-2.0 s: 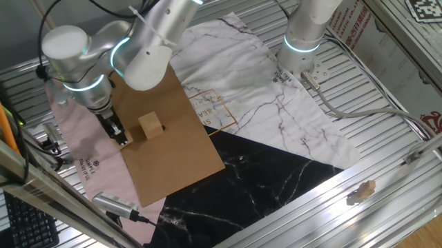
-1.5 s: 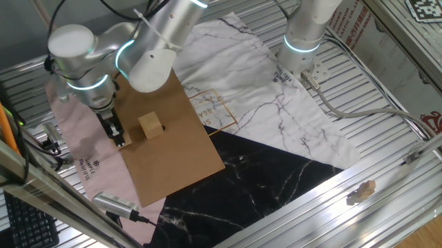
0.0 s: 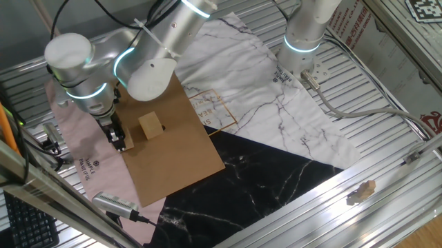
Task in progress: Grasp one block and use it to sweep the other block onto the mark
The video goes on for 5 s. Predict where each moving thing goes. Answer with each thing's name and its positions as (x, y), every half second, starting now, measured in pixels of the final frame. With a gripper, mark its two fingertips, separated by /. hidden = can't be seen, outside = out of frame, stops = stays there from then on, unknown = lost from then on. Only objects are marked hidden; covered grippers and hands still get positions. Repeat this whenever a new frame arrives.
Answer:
wooden block: (122, 139) (124, 137) (126, 136) (128, 134) (131, 132) (131, 134) (133, 133) (135, 132) stops
gripper: (123, 148)/(120, 134) (126, 145)/(122, 131) (128, 143)/(124, 130) (129, 143)/(124, 130) (132, 141)/(128, 128) (133, 143)/(128, 129) (135, 142)/(130, 129) (137, 141)/(131, 128) (138, 140)/(132, 127) stops

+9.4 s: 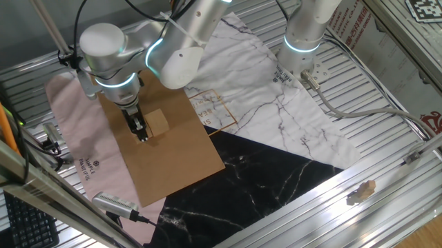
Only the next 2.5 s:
gripper: (143, 139)/(136, 126) (144, 140)/(135, 124) (138, 144)/(129, 126) (132, 129)/(122, 112) (130, 127)/(119, 110) (130, 128)/(117, 112)

